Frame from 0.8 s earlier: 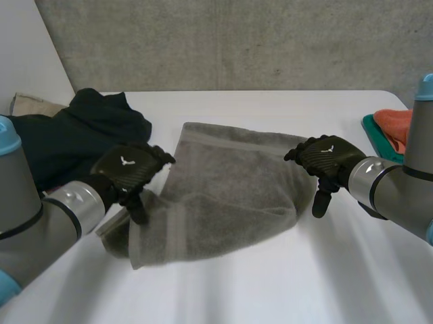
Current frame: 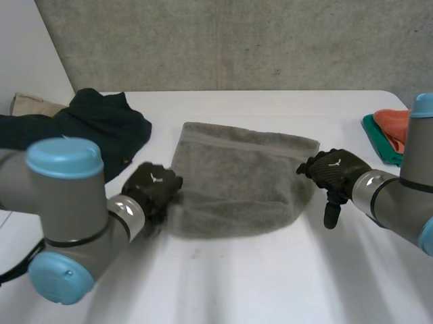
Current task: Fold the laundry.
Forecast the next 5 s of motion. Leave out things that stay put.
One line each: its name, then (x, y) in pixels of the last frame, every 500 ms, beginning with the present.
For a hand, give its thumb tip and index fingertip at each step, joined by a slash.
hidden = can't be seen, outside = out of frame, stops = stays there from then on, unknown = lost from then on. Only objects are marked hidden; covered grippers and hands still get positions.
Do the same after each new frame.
gray towel: (233, 182) (214, 182) (196, 181) (177, 180) (202, 137) (227, 93) (252, 50) (243, 109) (234, 168) (238, 166) (248, 173)
left robot hand: (156, 228)/(181, 182) (141, 198)/(161, 160) (127, 168)/(140, 139) (112, 138)/(120, 117) outside outside outside outside (145, 195)/(154, 166) (126, 151)/(139, 129) (126, 126)/(140, 110)
right robot hand: (329, 226)/(298, 172) (322, 226)/(293, 174) (314, 226)/(288, 177) (306, 225)/(283, 179) (330, 156)/(311, 120) (354, 87)/(340, 62) (378, 18)/(369, 3) (351, 110)/(340, 91) (325, 202)/(311, 180) (374, 150)/(359, 129) (386, 123)/(371, 104)

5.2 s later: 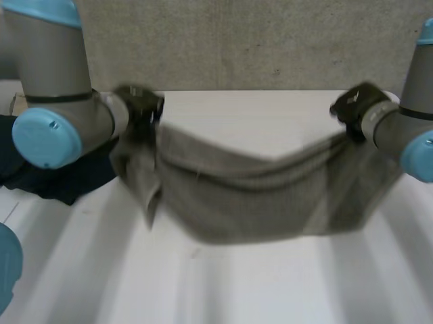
gray towel: (257, 186) (235, 49) (234, 169) (237, 172) (226, 161) (271, 191) (255, 177) (240, 163) (237, 157) (243, 157) (248, 156)
left robot hand: (145, 136)/(158, 122) (140, 86)/(150, 59) (137, 194)/(148, 163) (124, 193)/(137, 168) (108, 126)/(120, 110) (118, 155)/(130, 139) (120, 167)/(132, 144) (121, 179)/(133, 150) (126, 182)/(140, 150) (134, 178)/(151, 146) (141, 175)/(162, 143)
right robot hand: (354, 138)/(339, 121) (340, 86)/(327, 66) (337, 198)/(320, 175) (336, 210)/(318, 186) (386, 149)/(370, 132) (390, 155)/(372, 142) (370, 172)/(352, 156) (349, 189)/(332, 171) (340, 199)/(324, 179) (341, 203)/(324, 183) (341, 207)/(323, 187)

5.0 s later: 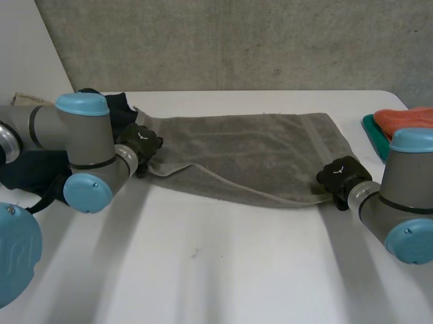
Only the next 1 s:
gray towel: (248, 156) (253, 184) (258, 213)
left robot hand: (141, 175)/(162, 143) (123, 209)/(145, 177) (104, 243)/(128, 211)
right robot hand: (341, 207)/(323, 187) (362, 221)/(343, 201) (382, 235)/(363, 215)

